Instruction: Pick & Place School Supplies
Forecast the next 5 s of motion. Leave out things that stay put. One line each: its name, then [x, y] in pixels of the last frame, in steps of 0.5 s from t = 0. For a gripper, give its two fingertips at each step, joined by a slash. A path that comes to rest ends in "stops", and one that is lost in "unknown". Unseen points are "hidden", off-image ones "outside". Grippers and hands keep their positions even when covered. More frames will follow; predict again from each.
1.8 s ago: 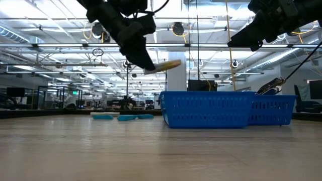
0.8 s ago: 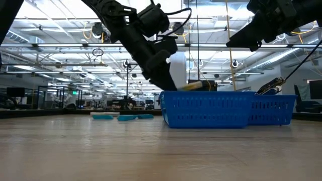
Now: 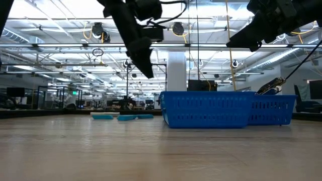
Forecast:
long white eraser: [105, 115] [105, 115] [105, 115] [105, 115] [105, 114] [105, 115] [105, 115] [105, 115] [105, 115] [106, 111] [113, 99]
robot's left gripper: [151, 78]/[153, 78] [117, 94]/[120, 96] [107, 109]/[109, 111] [105, 110]/[108, 112] [100, 113]/[101, 116] [96, 118]/[95, 120] [97, 110]/[97, 112] [105, 114]/[108, 115] [103, 118]/[107, 120] [103, 119]/[106, 120] [112, 100]/[114, 100]

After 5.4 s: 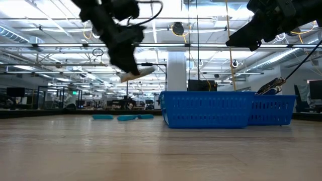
teal eraser: [103, 117] [103, 117] [103, 117] [103, 117] [103, 117] [103, 117] [103, 117] [103, 117] [123, 90] [160, 78] [190, 87]
robot's left gripper: [136, 78]/[139, 76] [175, 81]/[177, 80] [178, 97]/[180, 97] [177, 90]/[180, 89] [129, 88]/[130, 91] [98, 115]/[98, 120] [99, 120]/[97, 124] [98, 122]/[98, 123] [113, 102]/[113, 101] [164, 63]/[165, 61] [184, 95]/[186, 95]

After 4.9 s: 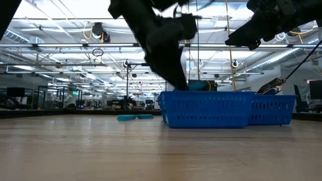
teal eraser: [145, 117] [145, 117] [145, 117] [145, 117] [145, 117] [145, 117] [145, 117] [145, 117] [147, 111] [152, 85] [182, 58]
robot's left gripper: [185, 88]/[187, 87] [183, 93]/[186, 90] [162, 51]/[166, 48] [144, 81]/[152, 82] [139, 102]/[147, 104] [139, 107]/[148, 109] [137, 117]/[145, 119] [136, 119]/[144, 120] [138, 119]/[142, 119] [146, 88]/[148, 87] [172, 62]/[173, 59]

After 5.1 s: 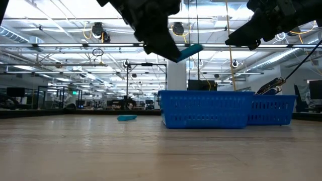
teal eraser: [189, 52] [195, 88] [195, 93] hidden hidden hidden hidden hidden hidden hidden hidden
teal eraser: [126, 118] [126, 118] [126, 118] [126, 118] [126, 118] [126, 118] [126, 118] [126, 118] [126, 117] [125, 115] [128, 102]
robot's left gripper: [178, 61]/[179, 58] [183, 93]/[185, 92] [181, 99]/[184, 97] [170, 77]/[176, 69] [124, 85]/[136, 84] [115, 113]/[128, 116] [112, 119]/[125, 122] [116, 120]/[128, 122] [116, 120]/[127, 122] [119, 121]/[124, 122] [118, 106]/[122, 107]

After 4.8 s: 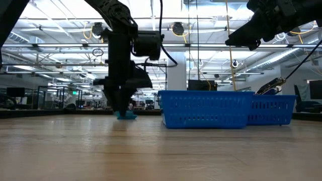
teal eraser: [124, 114] [140, 82] [173, 50] [186, 66] [191, 86] hidden hidden hidden hidden hidden hidden
robot's left gripper: [116, 115]/[121, 116] [132, 85]/[136, 84] [168, 49]/[170, 45] [179, 75]/[180, 73] [181, 93]/[182, 92] [180, 95]/[184, 91] [165, 62]/[168, 55] [136, 71]/[138, 72] [123, 103]/[126, 104] [122, 113]/[125, 114] [122, 122]/[125, 124]

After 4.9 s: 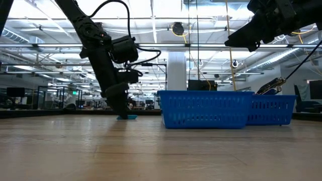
teal eraser: [127, 117] [127, 117] [127, 117] [126, 110] [150, 60] [186, 68] hidden hidden hidden hidden hidden
robot's left gripper: [123, 121]/[125, 123] [121, 122]/[124, 124] [122, 123]/[123, 124] [122, 119]/[123, 119] [149, 64]/[150, 61] [185, 62]/[186, 59] [194, 87]/[198, 83] [160, 32]/[163, 19] [110, 11]/outside [81, 32]/[74, 19] [76, 48]/[70, 38]
robot's right gripper: [227, 43]/[225, 48] [227, 44]/[225, 48] [227, 44]/[225, 48] [227, 44]/[225, 48] [227, 43]/[225, 47] [226, 42]/[225, 46] [226, 42]/[225, 47] [227, 42]/[225, 47] [226, 42]/[225, 47] [229, 34]/[227, 39] [249, 34]/[246, 39]

